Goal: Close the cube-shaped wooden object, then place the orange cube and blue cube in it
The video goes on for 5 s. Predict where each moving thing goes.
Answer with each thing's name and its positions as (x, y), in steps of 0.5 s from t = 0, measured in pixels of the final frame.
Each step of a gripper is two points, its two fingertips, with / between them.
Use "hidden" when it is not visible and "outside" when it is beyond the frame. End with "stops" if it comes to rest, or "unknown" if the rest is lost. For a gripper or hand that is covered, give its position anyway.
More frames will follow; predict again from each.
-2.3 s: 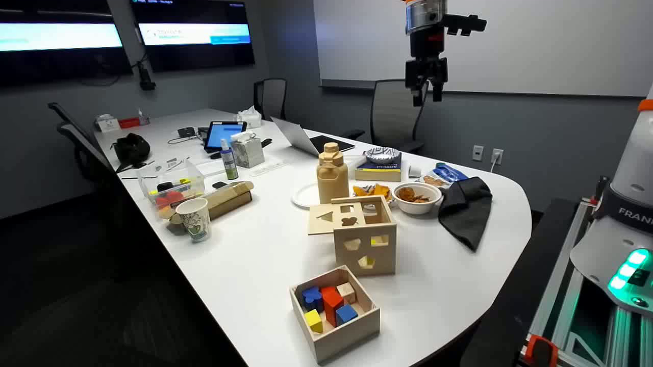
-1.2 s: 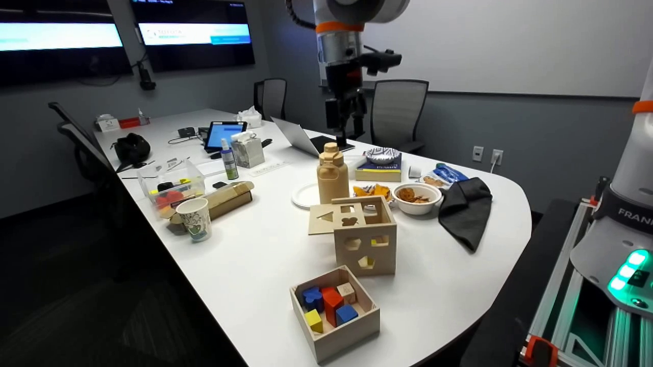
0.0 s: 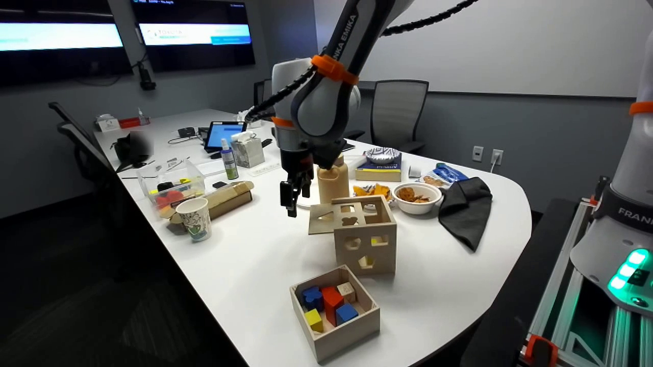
wooden sliding lid with shape holes: (337, 217) (337, 217) (337, 217) (339, 217) (344, 217) (352, 216) (361, 215) (369, 214) stops
gripper: (305, 197)/(293, 216) (296, 215)/(284, 233) (298, 222)/(285, 239) (306, 226)/(292, 243) (312, 226)/(296, 244) (317, 220)/(299, 239) (328, 222)/(309, 241) (336, 220)/(317, 239) (325, 220)/(306, 241) (330, 244)/(298, 265) (331, 244)/(299, 265)

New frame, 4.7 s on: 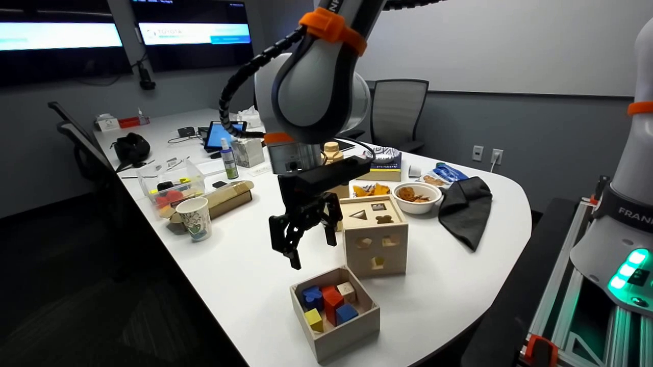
orange block: (334, 308) (334, 308) (334, 308) (334, 308) (334, 308) (334, 308) (334, 305) (333, 283) (332, 262) (334, 241) (353, 221)
gripper: (331, 245)/(299, 267) (331, 244)/(300, 265) (341, 253)/(308, 276) (352, 274)/(320, 300) (353, 285)/(321, 311) (349, 294)/(322, 316) (342, 304)/(330, 313) (338, 306)/(326, 315) (329, 285)/(314, 294) (347, 232)/(331, 237) (377, 197)/(361, 198)

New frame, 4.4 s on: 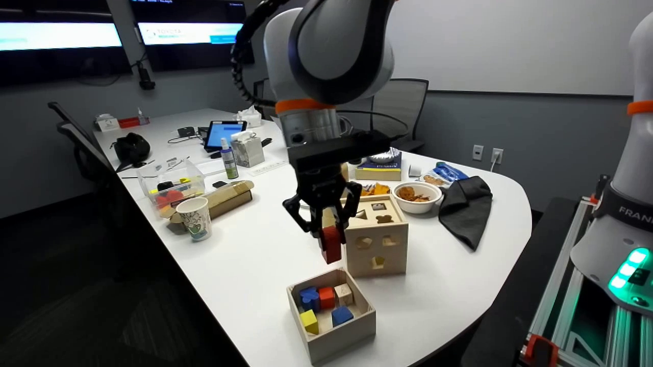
orange block: (331, 245) (349, 225) (368, 206) (385, 188) (381, 196) stops
gripper: (341, 243)/(325, 249) (372, 202)/(356, 204) (392, 180)/(377, 181) (393, 188)/(379, 189) (389, 198)/(375, 198) stops

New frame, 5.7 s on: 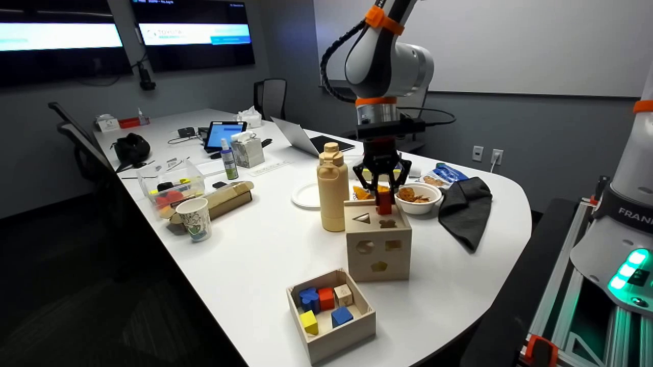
orange block: (384, 205) (378, 237) (374, 249) stops
blue block: (343, 322) (343, 322) (343, 322) (343, 322) (343, 322) (343, 322) (343, 322) (342, 323) (339, 324) (339, 324) (334, 310)
gripper: (392, 204)/(379, 205) (396, 203)/(371, 205) (391, 209)/(354, 214) (372, 237)/(331, 245) (366, 273)/(322, 283) (355, 293)/(312, 305) (351, 304)/(308, 317) (355, 308)/(312, 319) (350, 315)/(322, 322) (346, 319)/(329, 323) (342, 305)/(325, 308)

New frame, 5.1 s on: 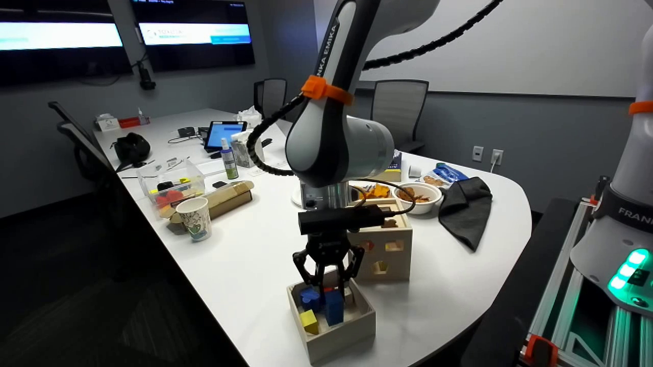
blue block: (334, 308) (335, 265) (344, 209) (363, 186) (376, 187) (389, 190) (387, 195) (385, 199) (384, 202) stops
gripper: (341, 300)/(324, 303) (342, 260)/(326, 262) (351, 206)/(335, 205) (370, 182)/(355, 180) (392, 180)/(377, 180) (395, 185)/(381, 186) (390, 193)/(376, 194) (391, 197)/(377, 198) stops

